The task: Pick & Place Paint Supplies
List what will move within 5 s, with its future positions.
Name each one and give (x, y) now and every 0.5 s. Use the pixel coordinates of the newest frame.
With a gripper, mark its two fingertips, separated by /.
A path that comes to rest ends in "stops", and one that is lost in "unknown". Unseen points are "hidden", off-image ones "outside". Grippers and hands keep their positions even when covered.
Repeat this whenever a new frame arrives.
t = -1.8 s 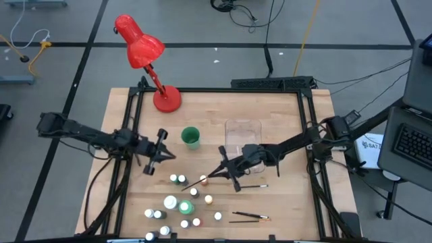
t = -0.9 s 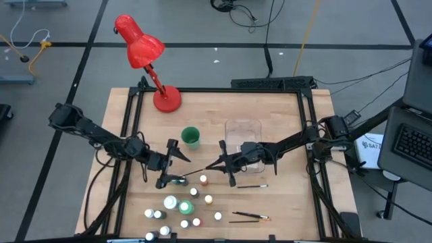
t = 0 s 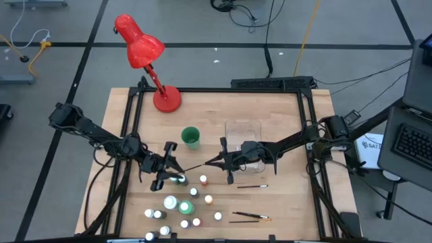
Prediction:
thin dark paintbrush: (192, 168) (191, 159) (186, 143) (183, 135) (187, 133) (191, 132) (193, 133) (194, 138) stops
robot's left gripper: (184, 175)/(183, 178) (193, 162)/(193, 162) (195, 139)/(195, 139) (190, 131)/(190, 131) (195, 126)/(195, 126) (199, 127)/(199, 127) (199, 127)/(200, 129) (194, 127)/(195, 131) (174, 137)/(174, 137) (174, 132)/(174, 132) (174, 132)/(174, 133)
robot's right gripper: (205, 162)/(205, 162) (207, 165)/(206, 162) (225, 176)/(225, 168) (239, 185)/(239, 178) (248, 177)/(248, 170) (248, 177)/(248, 170) (247, 177)/(247, 170) (247, 177)/(247, 171) (247, 176)/(247, 170) (245, 171)/(245, 164) (243, 180)/(243, 176)

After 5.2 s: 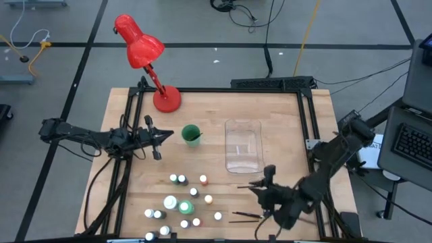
black paintbrush with silver ferrule: (252, 186) (252, 186) (252, 186) (252, 186) (252, 186) (253, 188) (254, 195) (237, 206) (208, 188) (197, 169) (192, 161)
robot's left gripper: (174, 131)/(174, 132) (174, 131)/(174, 132) (174, 132)/(174, 133) (174, 132)/(175, 133) (174, 132)/(175, 133) (174, 132)/(175, 133) (174, 132)/(175, 133) (174, 132)/(174, 133) (174, 148)/(173, 149) (176, 151)/(175, 159) (178, 150)/(174, 167)
robot's right gripper: (250, 188)/(250, 184) (265, 190)/(265, 188) (273, 184)/(273, 177) (271, 190)/(271, 183) (266, 188)/(266, 181) (266, 189)/(267, 184) (268, 193)/(268, 193) (252, 204)/(252, 204) (212, 182)/(212, 182) (199, 164)/(199, 164) (199, 158)/(199, 158)

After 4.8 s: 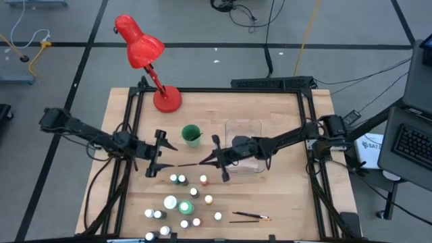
black paintbrush with silver ferrule: (193, 164) (192, 158) (191, 157) (191, 158) (188, 161) (186, 140) (187, 136) (191, 135) (194, 134) stops
robot's left gripper: (177, 151)/(174, 167) (178, 150)/(175, 166) (186, 155)/(183, 167) (185, 161)/(185, 162) (185, 163)/(185, 163) (185, 135)/(185, 135) (195, 122)/(195, 122) (201, 127)/(201, 127) (201, 127)/(202, 128) (186, 125)/(191, 134) (176, 134)/(176, 135)
robot's right gripper: (200, 163)/(200, 163) (199, 156)/(199, 156) (200, 156)/(200, 156) (200, 156)/(200, 156) (210, 157)/(210, 155) (254, 170)/(254, 168) stops

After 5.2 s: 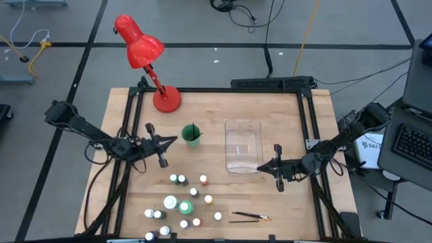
robot's left gripper: (178, 138)/(178, 139) (179, 144)/(179, 145) (179, 141)/(179, 142) (179, 141)/(179, 142) (179, 141)/(179, 142) (179, 141)/(179, 142) (179, 141)/(179, 142) (180, 141)/(180, 143) (180, 145)/(180, 147) stops
robot's right gripper: (257, 169)/(257, 169) (257, 169)/(257, 168) (255, 171)/(255, 170) (254, 171)/(254, 171) (254, 171)/(254, 171) (254, 171)/(254, 171) (254, 168)/(254, 168) (254, 167)/(254, 167) (250, 190)/(250, 189) (262, 216)/(262, 216) (270, 220)/(272, 216)

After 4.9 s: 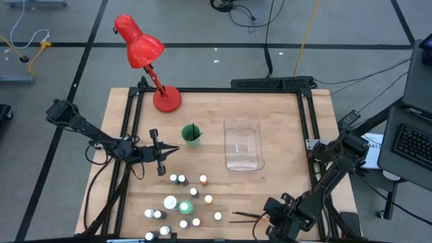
long paintbrush with orange bristles: (253, 216) (253, 216) (253, 216) (252, 217) (252, 215) (250, 219) (234, 203) (209, 184) (196, 181) (188, 178) (182, 176)
black paintbrush with flat tip: (252, 215) (252, 215) (252, 215) (252, 214) (251, 209) (251, 203) stops
robot's left gripper: (179, 148)/(180, 149) (179, 148)/(180, 149) (179, 147)/(180, 149) (179, 147)/(180, 149) (179, 147)/(180, 149) (179, 147)/(180, 148) (179, 151)/(180, 152) (172, 171)/(172, 172) (171, 170)/(168, 180) (176, 175)/(170, 191) (181, 182)/(176, 193)
robot's right gripper: (271, 219)/(272, 216) (270, 221)/(273, 215) (270, 223)/(272, 217) (276, 208)/(277, 204) (275, 201)/(275, 201) (268, 200)/(268, 200) (251, 196)/(251, 196) (215, 182)/(215, 182) (204, 169)/(204, 169) (198, 164)/(198, 164) (198, 163)/(198, 163)

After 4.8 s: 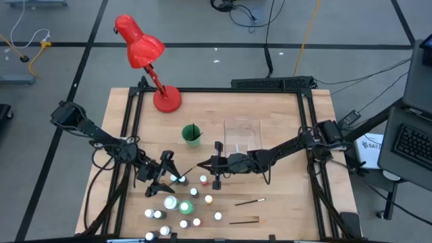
long paintbrush with orange bristles: (183, 175) (181, 178) (179, 180) (178, 177) (179, 155) (185, 132) (191, 127) (191, 130) stops
robot's left gripper: (180, 180)/(174, 194) (179, 185)/(177, 191) (180, 186)/(180, 186) (183, 179)/(183, 179) (181, 148)/(181, 148) (195, 120)/(195, 120) (195, 124)/(195, 124) (194, 127)/(194, 128) (194, 128)/(195, 129) (192, 126)/(196, 135) (179, 168)/(178, 168)
robot's right gripper: (198, 163)/(198, 163) (198, 163)/(198, 163) (199, 166)/(199, 165) (207, 171)/(208, 169) (232, 189)/(232, 189) (238, 172)/(238, 171) stops

